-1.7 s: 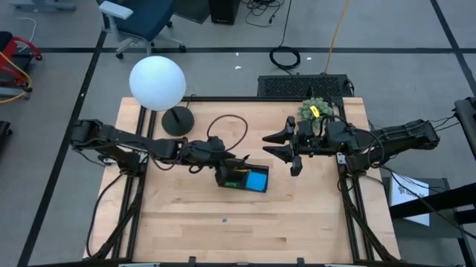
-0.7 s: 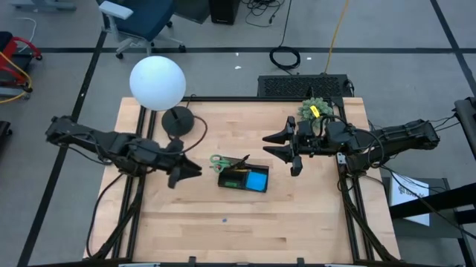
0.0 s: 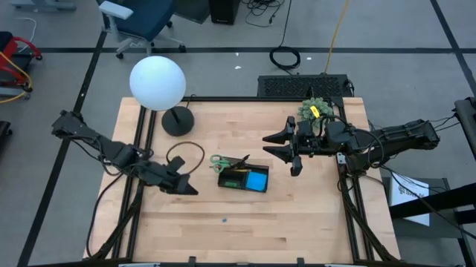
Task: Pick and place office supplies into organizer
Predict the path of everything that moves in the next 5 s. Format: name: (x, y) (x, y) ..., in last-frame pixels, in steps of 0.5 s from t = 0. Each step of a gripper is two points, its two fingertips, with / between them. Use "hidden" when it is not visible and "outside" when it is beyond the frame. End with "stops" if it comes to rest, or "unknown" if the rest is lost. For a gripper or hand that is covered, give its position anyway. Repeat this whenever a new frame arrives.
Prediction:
robot's left gripper: (195, 193)/(198, 194) (213, 209)/(217, 207) (224, 208)/(228, 206) (215, 192)/(221, 193) (223, 209)/(230, 209) (221, 218)/(228, 217) (222, 222)/(228, 219) (221, 220)/(227, 218) (220, 215)/(226, 214) stops

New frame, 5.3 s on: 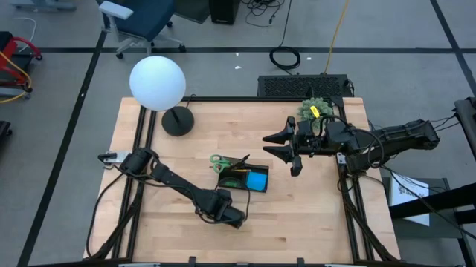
robot's left gripper: (219, 216)/(225, 218) (220, 217)/(226, 219) (220, 217)/(226, 219) (220, 216)/(225, 218) (221, 216)/(224, 217) (221, 216)/(224, 217) (222, 215)/(225, 215) (226, 211)/(228, 212) (227, 206)/(229, 207) (224, 195)/(227, 195) (226, 183)/(229, 184)

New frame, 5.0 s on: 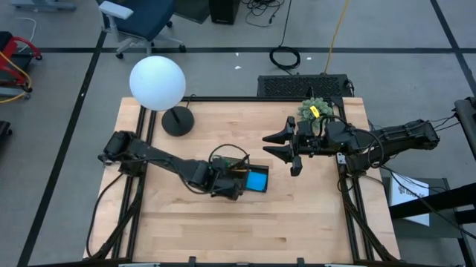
robot's left gripper: (226, 183)/(229, 184) (227, 175)/(229, 176) (224, 176)/(226, 177) (226, 177)/(229, 178) (226, 177)/(229, 177) (226, 177)/(229, 177) (226, 177)/(229, 177) (225, 176)/(230, 177) (225, 178)/(230, 180) (236, 189)/(240, 192) (247, 178)/(249, 183)

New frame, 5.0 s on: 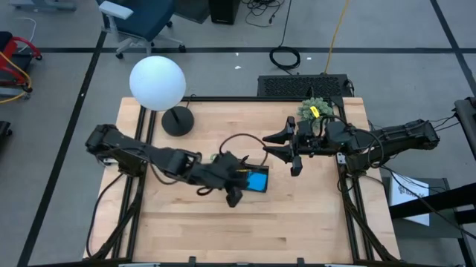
robot's left gripper: (247, 178)/(249, 183) (232, 160)/(233, 168) (209, 146)/(208, 155) (196, 135)/(196, 143) (189, 147)/(189, 154) (189, 164)/(188, 170) stops
robot's right gripper: (263, 147)/(263, 139) (263, 147)/(263, 139) (263, 147)/(263, 139) (263, 147)/(263, 139) (263, 147)/(263, 139) (263, 147)/(263, 139) (263, 147)/(263, 139) (263, 147)/(263, 139) (269, 146)/(268, 139) (305, 143)/(303, 137) (307, 144)/(307, 138)

